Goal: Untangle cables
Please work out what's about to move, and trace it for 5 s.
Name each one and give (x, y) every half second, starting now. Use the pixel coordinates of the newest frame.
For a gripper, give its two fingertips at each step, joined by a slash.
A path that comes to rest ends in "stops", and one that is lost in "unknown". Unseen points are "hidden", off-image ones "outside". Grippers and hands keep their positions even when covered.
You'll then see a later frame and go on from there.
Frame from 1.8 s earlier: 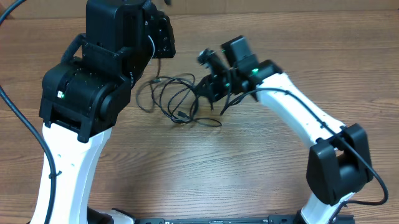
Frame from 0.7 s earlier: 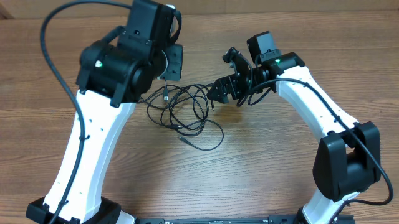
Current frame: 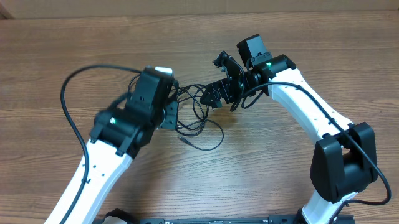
black cable with black plugs: (184, 115) (184, 115) (184, 115) (184, 115) (188, 113) (190, 114) (190, 114) (190, 114) (190, 114) (190, 114) (193, 112)
black USB cable with silver plug: (180, 107) (180, 107) (180, 107) (180, 107) (181, 103) (183, 105) (185, 103) (186, 103) (186, 103) (186, 103) (190, 99)
thin black cable with small plugs: (182, 105) (182, 105) (182, 105) (182, 105) (186, 100) (189, 101) (192, 100) (193, 100) (193, 100) (193, 100) (202, 88)
robot's left gripper: (157, 105)/(171, 107) (173, 108)/(187, 113) (165, 105)/(178, 111) (180, 114)/(180, 114) (177, 81)/(177, 82) (175, 83)/(177, 84) (171, 82)/(180, 87) stops
robot's right gripper: (205, 103)/(224, 94) (198, 105)/(218, 95) (200, 104)/(221, 95) (201, 106)/(223, 97) (200, 105)/(223, 95) (194, 107)/(211, 99) (192, 109)/(209, 101) (196, 90)/(214, 78) (205, 90)/(222, 79) (209, 94)/(209, 94) (216, 73)/(216, 73)

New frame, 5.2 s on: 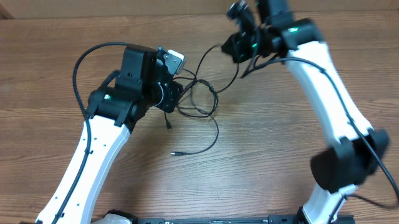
black cable with black plugs: (196, 110) (226, 82) (237, 100) (219, 105) (219, 105) (217, 105) (217, 105) (216, 105) (213, 105) (208, 107) (204, 108)
black USB cable with silver plug: (193, 96) (223, 78) (231, 90) (227, 93) (227, 93) (224, 94) (223, 95) (223, 95) (222, 96) (220, 97) (219, 98)
thin black cable with small plugs: (208, 81) (234, 62) (239, 71) (227, 77) (229, 76) (230, 75) (230, 75) (228, 75) (226, 75) stops
robot's left gripper: (170, 84)/(181, 90) (185, 90)/(193, 94) (205, 80)/(215, 87) (214, 74)/(223, 81) (212, 76)/(225, 83) (188, 77)/(202, 78) (195, 77)/(211, 80) (193, 87)/(211, 91) (208, 95)/(215, 97) (204, 91)/(222, 97) (202, 80)/(220, 88)
robot's right gripper: (227, 50)/(227, 50) (248, 26)/(248, 26) (246, 27)/(246, 27) (222, 33)/(222, 33) (229, 31)/(229, 31) (246, 28)/(246, 28) (247, 26)/(247, 26) (241, 24)/(241, 24) (236, 27)/(236, 27) stops

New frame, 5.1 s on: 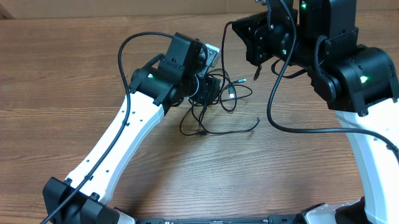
black cable with black plugs: (203, 108) (202, 108) (201, 108) (188, 106) (176, 103) (163, 101) (156, 112) (161, 100) (165, 90) (166, 85) (168, 82)
black USB cable with silver plug: (218, 98) (217, 98) (216, 98) (202, 97) (188, 96) (175, 95) (190, 121) (190, 110) (190, 101) (192, 95) (193, 92)
thin black cable with small plugs: (224, 76) (223, 76) (221, 77) (210, 82) (198, 86) (187, 91) (173, 96) (175, 74) (178, 55) (182, 46) (179, 42)
robot's left gripper: (198, 81)/(217, 89) (186, 79)/(205, 89) (191, 84)/(204, 91) (198, 91)/(198, 91) (186, 92)/(186, 93) (146, 78)/(146, 78) (156, 74)/(156, 74) (157, 32)/(157, 32) (165, 22)/(165, 22) (165, 3)/(165, 3) outside
robot's right gripper: (239, 28)/(239, 28) (236, 31)/(236, 31) (231, 35)/(231, 35) (236, 34)/(236, 34) (313, 14)/(313, 14) (357, 12)/(395, 14) (305, 24)/(343, 21) (247, 58)/(272, 45) (214, 78)/(233, 55) (188, 74)/(201, 50) (176, 74)/(187, 47)

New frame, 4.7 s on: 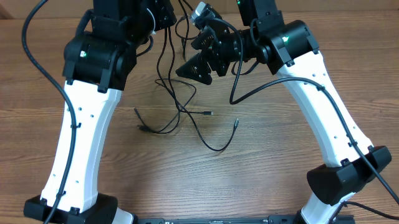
black cable with black plugs: (166, 82) (168, 82) (165, 81) (162, 79) (161, 78) (161, 78) (162, 81) (169, 89) (177, 99) (181, 109) (182, 111)
black USB cable with silver plug: (193, 92) (193, 92) (191, 91) (189, 90) (188, 88) (188, 88) (188, 91) (196, 89) (206, 85) (212, 95) (213, 98)
thin black cable with small plugs: (180, 42) (179, 42) (173, 42) (169, 41) (167, 42) (167, 42) (168, 48) (187, 50) (216, 54) (239, 76) (248, 75)
robot's left gripper: outside outside outside outside outside outside outside (140, 8)/outside (149, 17)/(173, 16) (182, 41)/(193, 44) (184, 54)/(187, 55)
robot's right gripper: (182, 73)/(193, 48) (174, 73)/(183, 47) (170, 71)/(178, 47) (166, 64)/(174, 39) (167, 57)/(172, 42) (165, 57)/(168, 44) (163, 52)/(163, 52) (208, 36)/(208, 36) (224, 23)/(224, 23) (231, 25)/(231, 25) (243, 20)/(243, 20)

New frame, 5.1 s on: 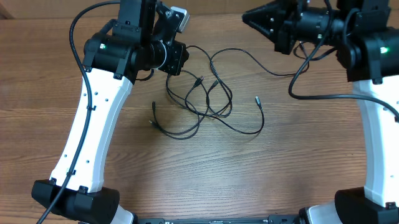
black cable with black plugs: (182, 111) (182, 111) (182, 111) (182, 111) (182, 111) (182, 111) (182, 111) (183, 111) (183, 112) (176, 96) (166, 83)
robot's left gripper: (184, 56)/(188, 57) (193, 72)/(194, 73) (190, 83)/(192, 84) (198, 113)/(200, 114) (198, 124)/(198, 124) (189, 119)/(203, 110) (191, 113)/(202, 107) (191, 108)/(191, 108) (197, 109)/(198, 109) (171, 53)/(171, 53) (143, 39)/(143, 39)
robot's right gripper: (250, 19)/(250, 19) (283, 35)/(283, 35) (269, 64)/(299, 44) (273, 59)/(307, 51) (273, 57)/(306, 51) (257, 64)/(287, 54) (249, 70)/(279, 55) (258, 77)/(291, 57) (267, 76)/(303, 56) (274, 71)/(314, 53) (263, 68)/(299, 52)

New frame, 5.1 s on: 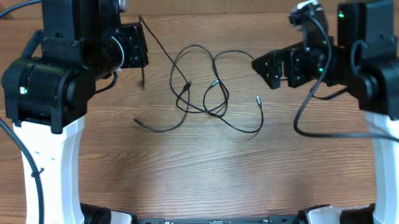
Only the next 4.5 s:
black cable with black plugs: (164, 81) (168, 83) (175, 89) (180, 91) (181, 91) (223, 67) (344, 66) hidden hidden (394, 73)
robot's left gripper: (144, 37)/(144, 37) (153, 47)/(154, 47) (169, 60)/(169, 60) (180, 61)/(180, 61) (180, 60)/(180, 60) (171, 59)/(185, 65) (163, 59)/(177, 63) (165, 62)/(177, 64) (167, 59)/(177, 61) (167, 60)/(177, 61)
robot's right gripper: (257, 68)/(291, 53) (230, 73)/(248, 50) (199, 72)/(210, 45) (194, 66)/(199, 41) (192, 57)/(192, 57) (251, 27)/(251, 27) outside outside outside outside

